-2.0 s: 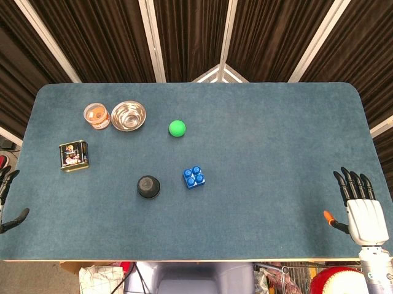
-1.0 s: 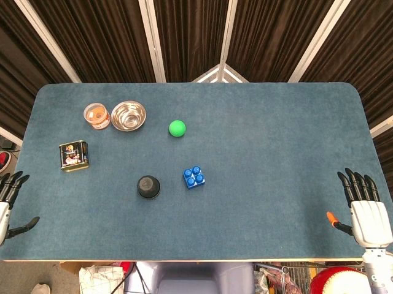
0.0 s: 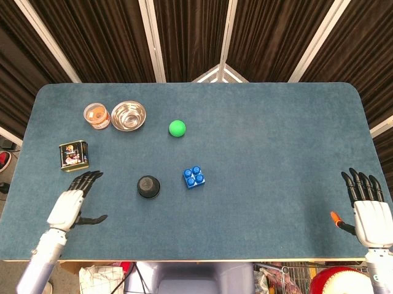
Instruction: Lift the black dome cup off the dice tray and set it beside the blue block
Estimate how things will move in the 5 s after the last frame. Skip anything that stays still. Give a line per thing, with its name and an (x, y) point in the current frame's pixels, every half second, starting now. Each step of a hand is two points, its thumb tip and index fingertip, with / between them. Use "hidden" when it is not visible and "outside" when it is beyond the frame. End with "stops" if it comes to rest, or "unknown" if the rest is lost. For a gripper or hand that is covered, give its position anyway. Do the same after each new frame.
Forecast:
black dome cup: (148, 186) (148, 186) (148, 186) (148, 186) (148, 186) (148, 187) (149, 187) (147, 184) (140, 175) (123, 170) (129, 180)
round black dice tray: (149, 188) (149, 188) (149, 188) (149, 188) (149, 188) (150, 189) (150, 189) (148, 186) (141, 176) (124, 171) (131, 181)
left robot hand: (106, 216)/(102, 173) (120, 208)/(114, 166) (130, 203)/(125, 165) (140, 202)/(136, 169) (147, 202)/(145, 171) (149, 202)/(150, 175) (151, 201)/(152, 177) (149, 198)/(151, 173) (142, 189)/(145, 163) (122, 184)/(130, 156) (129, 195)/(137, 167)
right robot hand: (332, 213)/(343, 172) (326, 213)/(333, 173) (330, 211)/(339, 171) (330, 210)/(341, 171) (330, 211)/(340, 171) (330, 210)/(341, 171) (330, 210)/(341, 171) (328, 209)/(338, 171) stops

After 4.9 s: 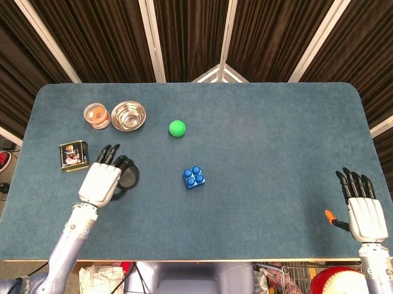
black dome cup: (126, 176) (144, 196) (137, 198) (105, 179) (121, 190) (114, 186) (118, 179) (124, 178) (133, 182) (141, 184) (145, 185)
round black dice tray: (127, 177) (148, 198) (140, 201) (105, 181) (122, 191) (117, 187) (119, 181) (125, 179) (134, 183) (141, 186) (146, 187)
left robot hand: (125, 190)/(133, 162) (144, 214)/(154, 184) (138, 217)/(147, 186) (102, 194)/(112, 165) (123, 207)/(128, 175) (120, 203)/(122, 172) (121, 195)/(122, 166) (128, 191)/(128, 165) (136, 195)/(136, 170) (143, 198)/(144, 173) (148, 199)/(150, 172)

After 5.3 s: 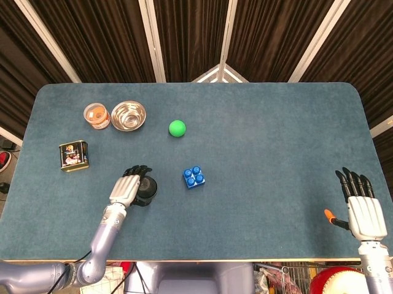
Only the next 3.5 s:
black dome cup: (146, 187) (146, 188) (147, 188) (156, 184) (170, 193) (174, 188) stops
left robot hand: (149, 201)/(151, 170) (148, 200)/(151, 168) (147, 201)/(152, 172) (156, 198)/(160, 171) (169, 208)/(176, 179) (172, 209)/(175, 177) (168, 213)/(173, 173) (77, 224)/(76, 178)

